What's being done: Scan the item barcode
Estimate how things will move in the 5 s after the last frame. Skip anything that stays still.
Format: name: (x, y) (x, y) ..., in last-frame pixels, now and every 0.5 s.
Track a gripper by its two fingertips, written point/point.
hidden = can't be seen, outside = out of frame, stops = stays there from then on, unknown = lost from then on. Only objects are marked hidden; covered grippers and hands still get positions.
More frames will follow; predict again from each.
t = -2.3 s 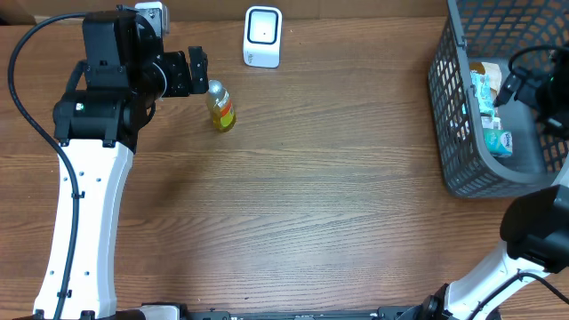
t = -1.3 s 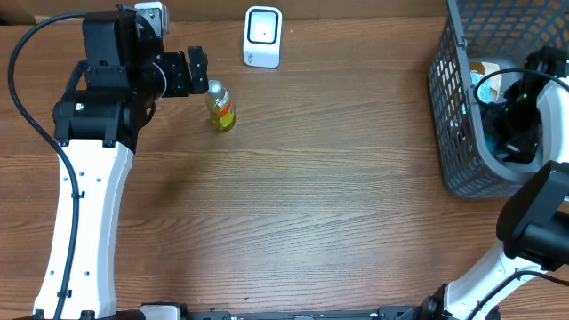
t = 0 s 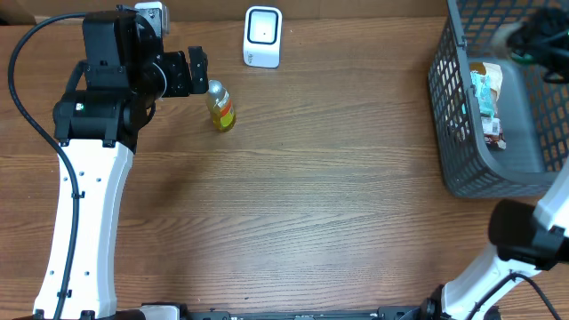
jar with green lid: (516, 44) (395, 82) (296, 115) (280, 132) (264, 148) stops
small teal tissue pack: hidden hidden hidden hidden (260, 156) (262, 158) (264, 160) (269, 172) (269, 204) stops
robot's right gripper: (506, 43)/(534, 60) (346, 71)/(376, 77) (277, 122)/(304, 129) (251, 153)/(275, 160) (252, 151)/(276, 159) (258, 153)/(283, 161) (251, 152)/(292, 164) (245, 163)/(286, 174) (255, 122)/(301, 129) (440, 5)/(489, 28) (482, 49)/(527, 67)

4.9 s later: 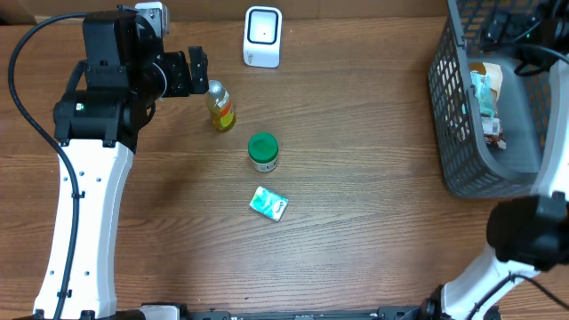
jar with green lid: (263, 152) (263, 152) (263, 152) (263, 152) (263, 152) (263, 152) (263, 152) (262, 152) (257, 154) (251, 156) (241, 160)
small teal tissue pack: (269, 204) (269, 204) (269, 204) (269, 204) (269, 204) (269, 204) (269, 204) (268, 204) (265, 204) (261, 205) (252, 205)
beige and brown snack pouch: (480, 105) (480, 105) (480, 105) (485, 103) (519, 63) (469, 56) (368, 89) (317, 151) (304, 163) (290, 175) (283, 181)
long light-teal packet: (480, 93) (480, 93) (480, 93) (485, 91) (525, 48) (480, 37) (379, 66) (320, 127) hidden hidden (277, 170)
robot's right gripper: (484, 41)/(530, 61) (464, 70)/(506, 82) (454, 91)/(493, 102) (465, 107)/(482, 112) (512, 43)/(528, 48) (473, 29)/(488, 35) (348, 95)/(362, 100) (305, 152)/(319, 155) (293, 167)/(307, 169) (272, 175)/(290, 176) (259, 177)/(291, 178)

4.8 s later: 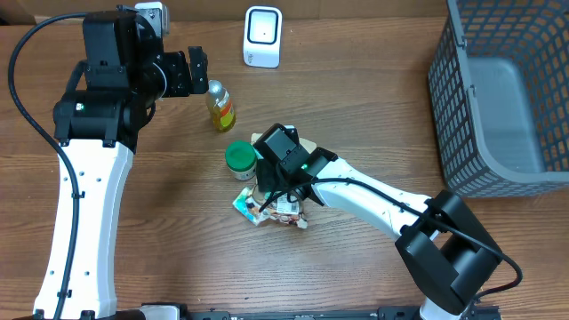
robot's left gripper: (153, 63)/(203, 60) (153, 63)/(203, 60) (153, 63)/(203, 60) (153, 63)/(203, 60) (153, 63)/(203, 60) (153, 63)/(203, 60) (153, 63)/(203, 60) (153, 63)/(203, 60) (156, 70)/(204, 67) (186, 97)/(223, 94) (198, 94)/(234, 99)
robot's right gripper: (262, 178)/(288, 178) (260, 176)/(301, 174) (360, 42)/(411, 55) (542, 43)/outside (563, 48)/outside stops

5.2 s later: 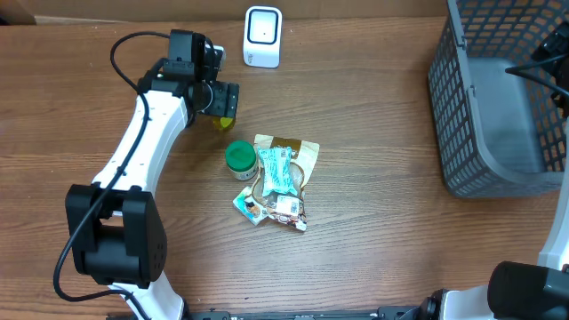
small bottle of yellow liquid: (220, 106) (220, 106) (220, 106) (224, 103) (228, 101) (228, 101) (229, 101) (218, 59) (237, 78) (251, 108) (265, 151)
robot's left gripper: (197, 96)/(233, 101) (204, 96)/(234, 100) (208, 94)/(234, 98) (211, 98)/(233, 102) (215, 96)/(229, 98) (215, 97)/(229, 98) (218, 96)/(224, 95) (208, 59)/(209, 58) (225, 76)/(224, 74) (242, 104)/(242, 100) (255, 150)/(256, 148)

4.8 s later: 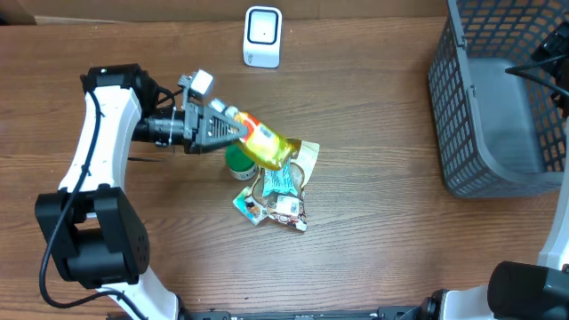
small bottle of yellow liquid: (255, 137) (281, 172) (289, 187) (286, 170) (277, 111) (259, 9) (256, 8) (260, 13) (258, 11) (246, 13) (182, 34)
robot's left gripper: (245, 135)/(246, 132) (269, 167)/(271, 168) (276, 184)/(278, 185) (274, 163)/(277, 165) (260, 113)/(265, 114) outside/(244, 2) outside (264, 14)/(267, 19) (264, 15)/(267, 20) (251, 15)/(254, 20) (164, 18)/(172, 20)

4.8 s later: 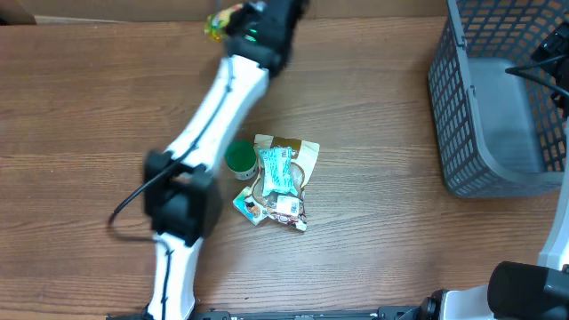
small bottle of yellow liquid: (231, 19) (108, 57) (75, 89) (73, 112) (71, 116) stops
robot's left gripper: (224, 18)/(230, 23) (93, 50)/(102, 48) (56, 85)/(64, 82) (77, 113)/(86, 112) (57, 121)/(92, 115) (17, 90)/(67, 77) (70, 82)/(117, 65) (176, 90)/(222, 89) (206, 130)/(250, 134) (218, 148)/(261, 150) (218, 148)/(261, 148)

